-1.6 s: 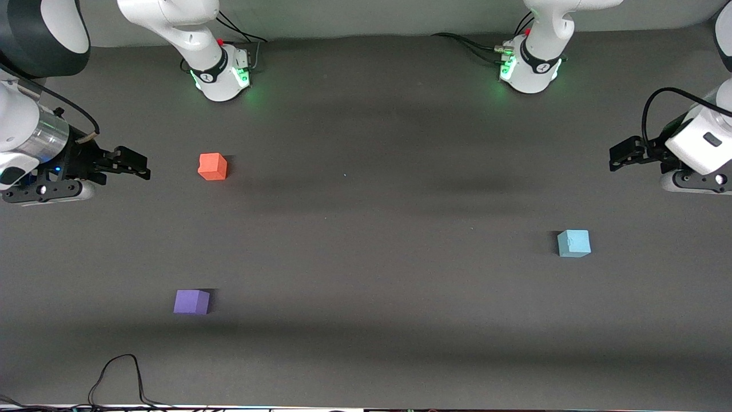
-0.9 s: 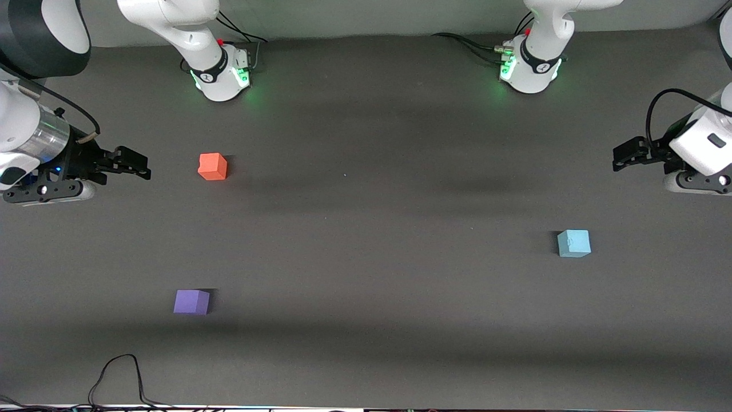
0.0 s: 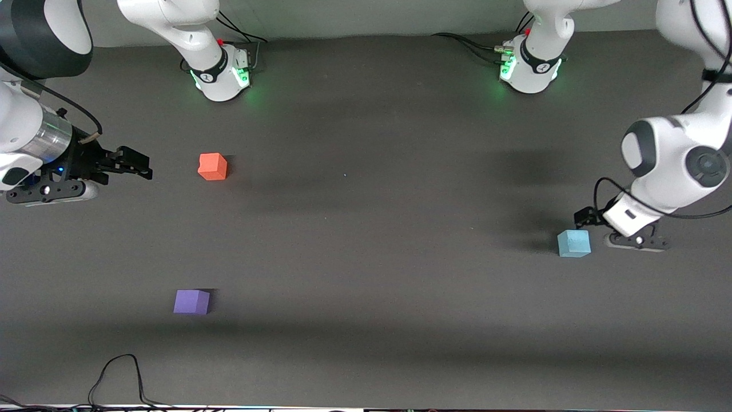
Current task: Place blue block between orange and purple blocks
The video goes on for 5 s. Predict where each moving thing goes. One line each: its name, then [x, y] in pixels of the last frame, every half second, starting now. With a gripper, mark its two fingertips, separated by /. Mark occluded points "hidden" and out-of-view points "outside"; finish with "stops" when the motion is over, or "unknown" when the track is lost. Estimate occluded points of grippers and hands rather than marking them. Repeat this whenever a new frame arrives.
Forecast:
light blue block: [574, 243] [575, 244] [575, 244] [585, 236] [605, 217] hidden hidden hidden hidden hidden [357, 209]
robot's left gripper: [579, 226]/[614, 229] [563, 245]/[595, 248] [567, 250]/[587, 251] [573, 250]/[592, 251] [604, 224]/[627, 224] [459, 217]/[481, 213] [360, 209]/[380, 206] [348, 214]/[364, 213] [348, 217]/[365, 215] [343, 223]/[373, 221] [424, 267]/[458, 260]
robot's right gripper: [109, 180]/[150, 176] [110, 180]/[151, 176] [110, 180]/[151, 176] [110, 180]/[151, 175] [111, 180]/[151, 175] [112, 182]/[153, 177] [142, 185]/[181, 180] [187, 189]/[226, 183] [213, 194]/[252, 187] [226, 201]/[264, 197] [238, 210]/[274, 206]

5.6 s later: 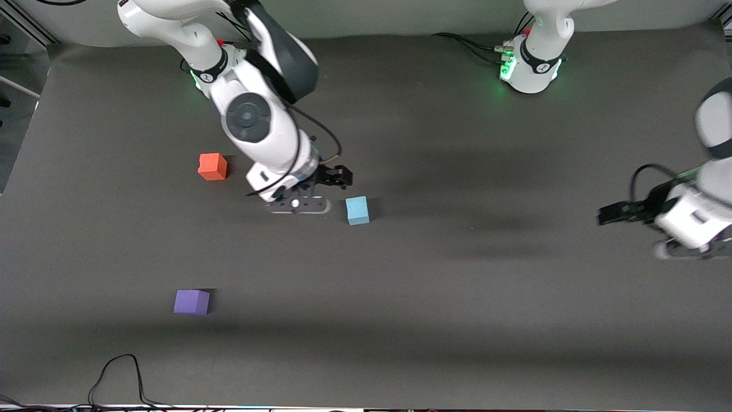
light blue block: [357, 209] [357, 209] [357, 209] [357, 211] [349, 214] [296, 210] [218, 207] [170, 218] [176, 232] [197, 242] [203, 240]
robot's left gripper: [597, 223]/[638, 221] [630, 188]/[676, 188] [635, 182]/[683, 181] [632, 176]/[682, 176] [630, 176]/[680, 177] stops
robot's right gripper: [305, 186]/[341, 186] [343, 187]/[377, 187] [342, 207]/[372, 206] [344, 215]/[371, 214] [347, 217]/[364, 217] [302, 215]/[322, 214] [191, 209]/[212, 206] [143, 219]/[163, 216] [181, 241]/[199, 239] [198, 245]/[214, 245] [200, 242]/[216, 242]

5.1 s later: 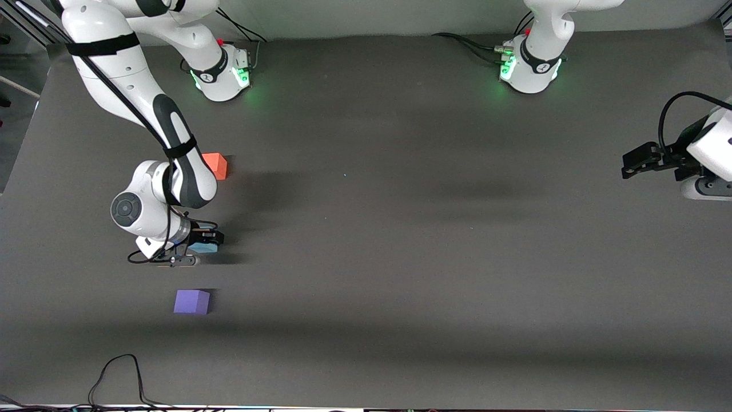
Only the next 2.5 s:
robot's right gripper: [199, 242]/[217, 242] [193, 239]/[220, 240] [180, 241]/[209, 239] [140, 235]/[174, 229] [109, 218]/[146, 210] [106, 194]/[145, 189]

